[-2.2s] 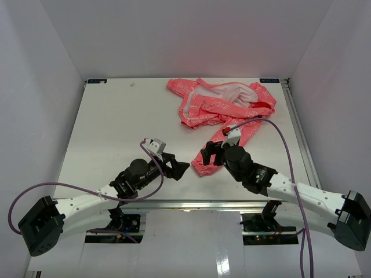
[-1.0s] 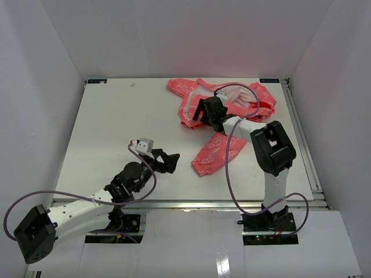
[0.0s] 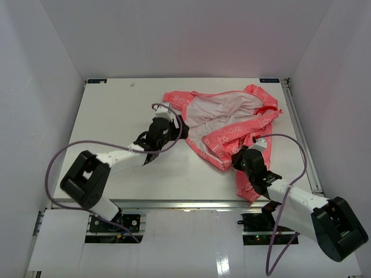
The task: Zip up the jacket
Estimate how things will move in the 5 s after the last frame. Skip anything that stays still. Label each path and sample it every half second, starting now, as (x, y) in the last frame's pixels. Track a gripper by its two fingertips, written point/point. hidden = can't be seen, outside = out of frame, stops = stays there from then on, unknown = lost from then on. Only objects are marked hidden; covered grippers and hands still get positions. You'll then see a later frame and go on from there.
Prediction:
pink patterned hooded jacket: (231, 130) (231, 130) (226, 136) (220, 143) stops
robot's left gripper: (173, 128)/(188, 127) (177, 121)/(189, 120) (180, 135)/(180, 135) (167, 148)/(178, 149) (164, 110)/(175, 113) (168, 114)/(177, 119) (170, 112)/(178, 118) (174, 118)/(174, 118) (193, 129)/(193, 129) (192, 158)/(200, 162) (184, 146)/(194, 149)
robot's right gripper: (233, 156)/(234, 156) (231, 152)/(239, 153) (227, 154)/(236, 155) (221, 145)/(231, 146) (220, 149)/(229, 149) (221, 149)/(230, 148) (220, 150)/(230, 148) (221, 150)/(230, 148) (221, 153)/(230, 153) (219, 154)/(229, 154) (212, 153)/(223, 153)

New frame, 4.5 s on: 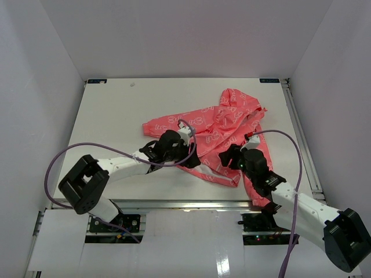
robot's left gripper: (192, 158)/(200, 162) (185, 145)/(195, 149) (185, 153)/(194, 157) (197, 149)/(205, 153) (203, 154)/(209, 158) (210, 158)/(213, 160) (197, 149)/(203, 151) (174, 139)/(184, 140) (172, 140)/(182, 142) (172, 140)/(182, 142) (176, 141)/(185, 143)
robot's right gripper: (220, 154)/(229, 154) (212, 152)/(223, 152) (221, 153)/(221, 153) (221, 156)/(221, 156) (222, 156)/(222, 156) (220, 157)/(222, 157) (218, 157)/(225, 155) (203, 156)/(212, 154) (210, 165)/(221, 165) (218, 165)/(218, 165) (219, 162)/(219, 162)

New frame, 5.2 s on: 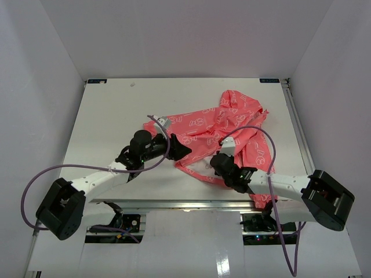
robot's left gripper: (184, 146)/(191, 149) (198, 152)/(202, 156) (208, 157)/(211, 160) (212, 161)/(213, 162) (215, 159)/(215, 159) (215, 159)/(215, 159) (209, 153)/(211, 159) (207, 160)/(210, 166) (210, 163)/(212, 168) (211, 166)/(211, 166) (210, 165)/(210, 165)
robot's right gripper: (218, 162)/(218, 162) (216, 162)/(216, 162) (214, 163)/(214, 163) (212, 164)/(214, 163) (210, 162)/(216, 160) (211, 162)/(211, 162) (214, 161)/(214, 161) stops

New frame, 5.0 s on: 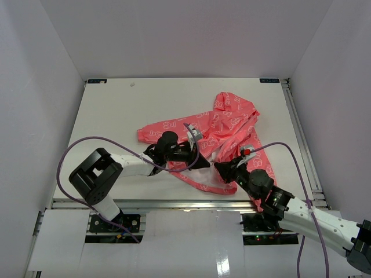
pink patterned hooded jacket: (214, 148) (214, 148) (213, 148) (211, 149) (209, 150) (208, 150) (204, 152) (200, 154) stops
robot's left gripper: (210, 164)/(210, 164) (208, 162)/(208, 162) (207, 164)/(207, 164) (205, 163)/(208, 167) (199, 151)/(204, 159) (185, 146)/(192, 152) (175, 145)/(185, 149) (170, 154)/(180, 160) (162, 161)/(171, 169) (154, 158)/(162, 165) (158, 165)/(163, 169)
robot's right gripper: (215, 163)/(215, 163) (214, 162)/(214, 162) (212, 162)/(212, 162) (212, 161)/(212, 161) (211, 162)/(211, 162) (207, 166)/(207, 166) (205, 171)/(205, 171) (206, 174)/(206, 174) (206, 175)/(206, 175) (208, 178)/(208, 178) (208, 178)/(208, 178)

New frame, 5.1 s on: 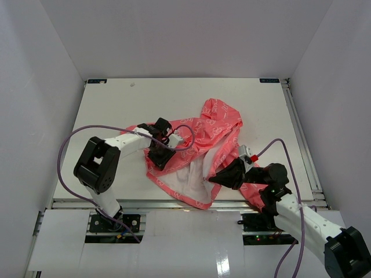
pink patterned hooded jacket: (199, 155) (201, 155) (205, 152) (207, 151) stops
robot's left gripper: (158, 165)/(163, 170) (165, 170)/(165, 170) (179, 154)/(179, 154) (180, 159)/(180, 159) (169, 162)/(176, 167) (168, 167)/(174, 172) (171, 169)/(171, 169) (180, 160)/(180, 160) (184, 157)/(184, 157) (186, 157)/(186, 157) (177, 162)/(183, 166)
robot's right gripper: (208, 178)/(208, 178) (208, 177)/(208, 177) (207, 172)/(207, 172) (208, 171)/(208, 171) (208, 171)/(208, 171) (208, 170)/(208, 170) stops

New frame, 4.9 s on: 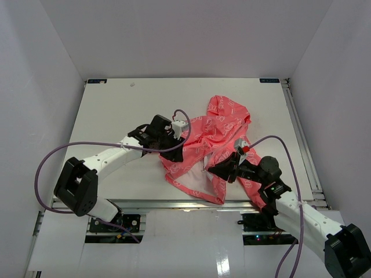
robot's left gripper: (178, 158)/(183, 160) (173, 169)/(179, 174) (171, 170)/(177, 175) (176, 173)/(176, 173) (178, 172)/(178, 172) (193, 151)/(193, 151) (195, 152)/(195, 152) (193, 154)/(193, 154) stops
robot's right gripper: (208, 168)/(208, 168) (209, 167)/(209, 167) (209, 167)/(209, 167) (209, 166)/(209, 166) (209, 166)/(209, 166) (208, 167)/(208, 167) (208, 163)/(208, 163) (203, 163)/(203, 163) (201, 165)/(201, 165) stops

